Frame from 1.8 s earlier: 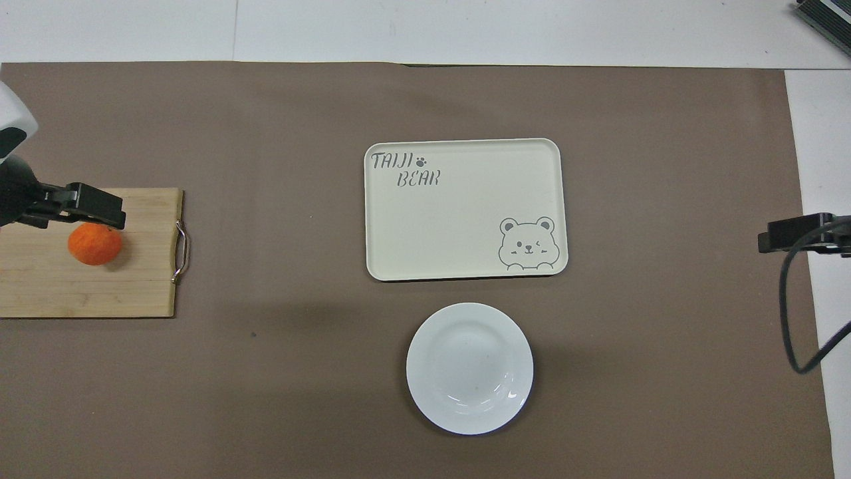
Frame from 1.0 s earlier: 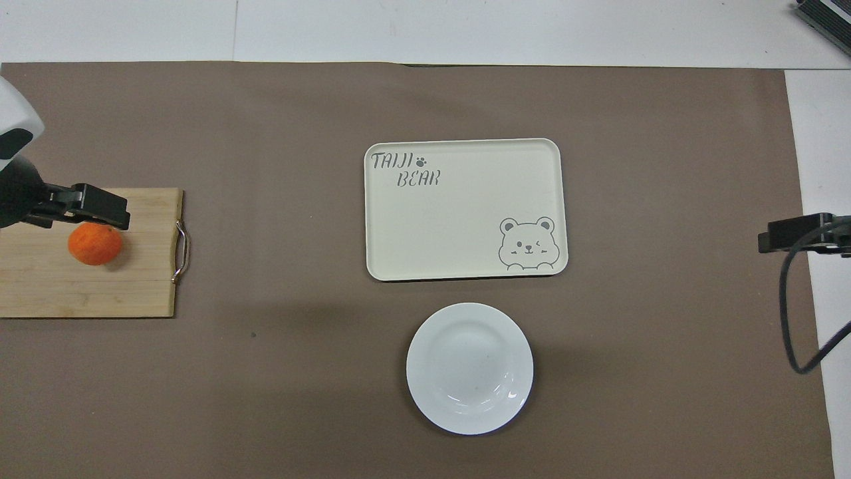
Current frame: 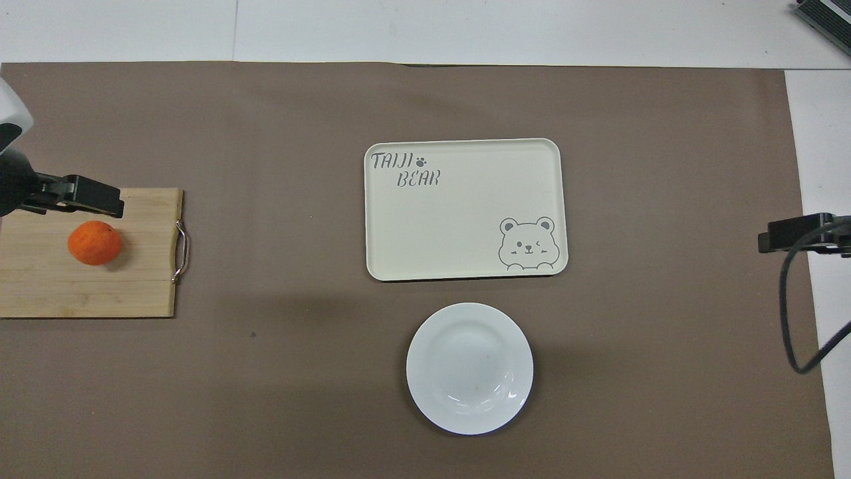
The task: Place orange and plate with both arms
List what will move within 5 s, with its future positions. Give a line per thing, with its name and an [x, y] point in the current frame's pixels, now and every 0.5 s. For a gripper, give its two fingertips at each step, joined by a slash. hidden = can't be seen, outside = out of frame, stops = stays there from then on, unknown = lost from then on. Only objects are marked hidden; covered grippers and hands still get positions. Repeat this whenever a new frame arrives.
orange: [94, 243] [94, 243] [94, 243] [94, 243] [94, 243] [94, 243] [91, 242] [87, 239] [84, 238] [79, 228] [91, 222]
robot's left gripper: [106, 208]/[35, 205] [91, 210]/[24, 205] [82, 214]/[20, 206] [84, 217]/[29, 211] [96, 221]/[46, 218] [111, 226]/[63, 227] [120, 240]/[75, 240] [113, 242]/[67, 242] [110, 244]/[71, 242] [104, 233]/[63, 232] [120, 225]/[73, 225]
robot's right gripper: [843, 248]/[766, 243] [843, 248]/[766, 243] [843, 248]/[766, 243] [843, 248]/[766, 243] [843, 248]/[766, 243] [843, 248]/[766, 243] [843, 248]/[766, 243] [843, 248]/[766, 243] [843, 248]/[766, 243] [826, 257]/[749, 255] [829, 257]/[752, 254]

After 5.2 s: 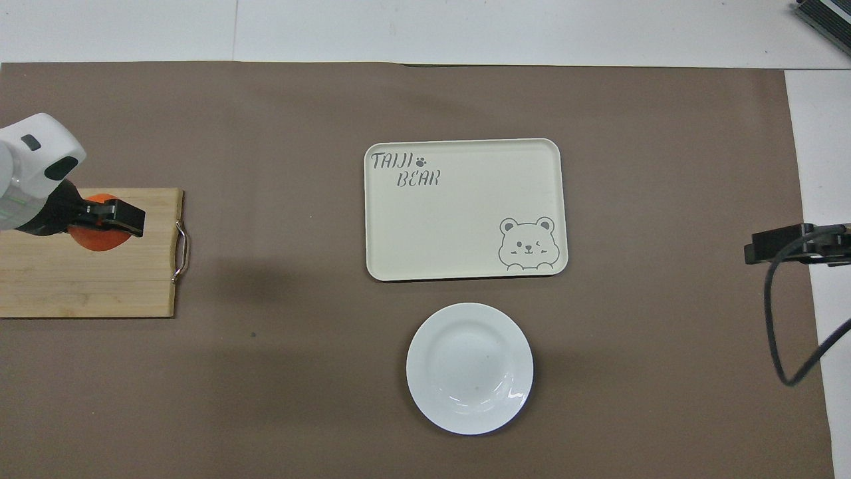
orange: [100, 222] [145, 242] [238, 282] [293, 299] hidden hidden hidden hidden hidden [496, 373] [497, 369]
robot's left gripper: [135, 228]/[84, 229] [186, 251]/[128, 247] [269, 293]/[211, 275] [353, 323]/[305, 292] [432, 351]/[395, 317] [462, 359]/[430, 327] [475, 363]/[446, 332] [484, 373]/[450, 337] [440, 331]/[397, 298] [349, 259]/[299, 231] [285, 213]/[228, 184]
robot's right gripper: [830, 257]/[752, 254] [837, 257]/[760, 253] [846, 256]/[769, 252] outside/[775, 252] [850, 258]/[774, 253] [820, 259]/[750, 256] [751, 271]/[697, 268] [688, 298]/[649, 293] [633, 321]/[604, 312] [605, 332]/[582, 330] [568, 345]/[551, 347]

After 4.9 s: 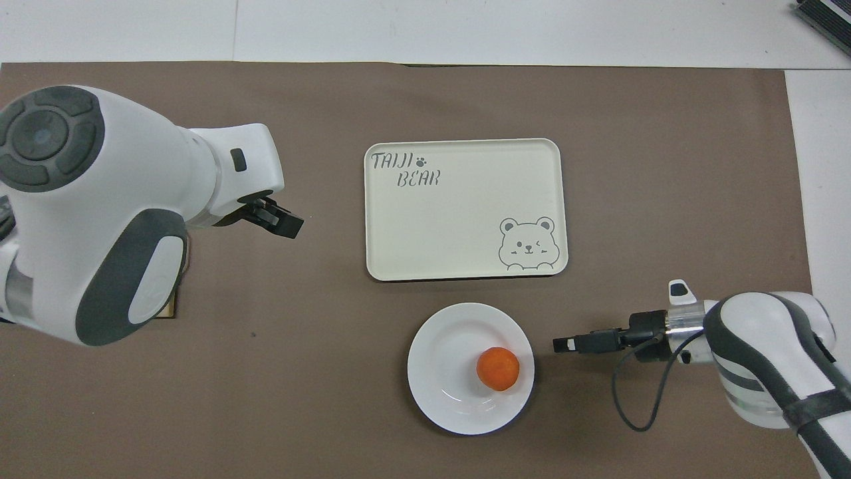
orange: [497, 369] [497, 371] [497, 371] [497, 371] [496, 371] [495, 369] [491, 362] [488, 345] [503, 290] [506, 220] [502, 198]
white plate: [469, 369] [469, 369] [469, 369] [469, 369] [469, 369] [469, 368] [464, 360] [461, 345] [474, 286] [477, 217] [474, 196]
robot's left gripper: [287, 217]/[232, 188] [276, 213]/[218, 184] [129, 180]/[60, 168] [95, 195]/[24, 200] [87, 217]/[12, 223] stops
robot's right gripper: [572, 342]/[555, 344] [542, 354]/[526, 358] [529, 359]/[522, 360] [529, 360]/[522, 361] [525, 360]/[520, 361] [522, 361]/[520, 361] [518, 356]/[518, 356] [517, 339]/[517, 339] [533, 288]/[533, 288] [538, 214]/[538, 213] [528, 198]/[528, 197]

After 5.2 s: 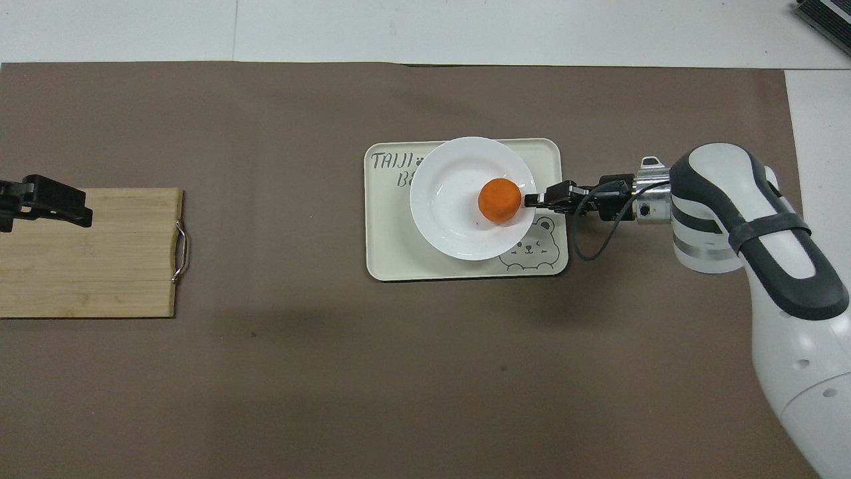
orange: [499, 200] [490, 209] [487, 215] stops
white plate: [472, 198] [465, 206] [461, 213] stops
robot's right gripper: [527, 201]/[527, 201] [518, 207]/[518, 206] [514, 214]/[512, 213] [538, 212]/[521, 205] [584, 201]/[557, 195] [667, 191]/[621, 190] [754, 209]/[695, 210] [841, 229]/[767, 230] [836, 229]/[762, 230] outside/[772, 235] outside/[775, 235]

